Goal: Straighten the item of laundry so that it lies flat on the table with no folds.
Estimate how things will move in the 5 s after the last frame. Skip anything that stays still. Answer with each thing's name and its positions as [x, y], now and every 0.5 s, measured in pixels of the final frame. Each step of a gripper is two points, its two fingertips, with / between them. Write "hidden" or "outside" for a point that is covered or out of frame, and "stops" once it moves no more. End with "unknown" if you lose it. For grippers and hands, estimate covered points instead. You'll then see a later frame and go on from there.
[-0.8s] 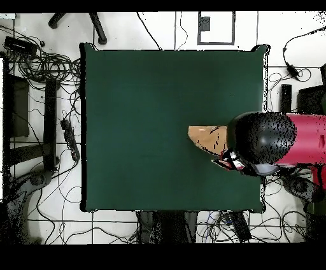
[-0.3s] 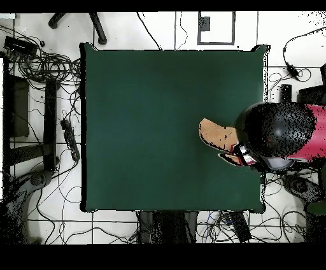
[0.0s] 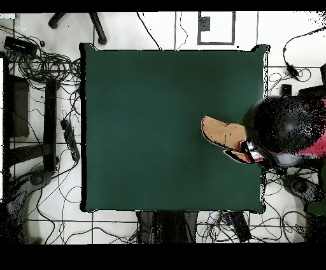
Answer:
tan towel: [228, 137] [234, 129] [235, 124] [236, 125] [236, 131] [229, 133] [219, 133] [215, 135] [214, 138] [215, 143] [213, 150]
gripper: [260, 150]/[260, 150] [270, 139]/[270, 139] [269, 132]/[269, 132] [268, 134]/[268, 134] [271, 143]/[271, 143] [261, 147]/[261, 147] [247, 145]/[247, 145] [237, 148]/[237, 148] [233, 152]/[233, 152] [227, 161]/[227, 161] [217, 171]/[217, 171]

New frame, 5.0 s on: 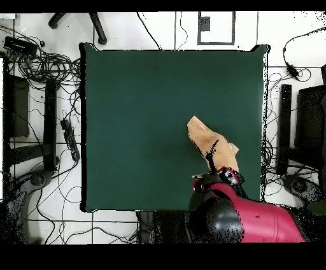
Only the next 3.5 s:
tan towel: [213, 150] [207, 154] [203, 156] [202, 158] [201, 160] [199, 163] [198, 164] [194, 168]
gripper: [216, 171]/[216, 171] [205, 178]/[205, 178] [197, 176]/[197, 176] [189, 179]/[189, 179] [181, 184]/[181, 184] [177, 187]/[177, 187] [171, 192]/[171, 192] [166, 199]/[166, 199]

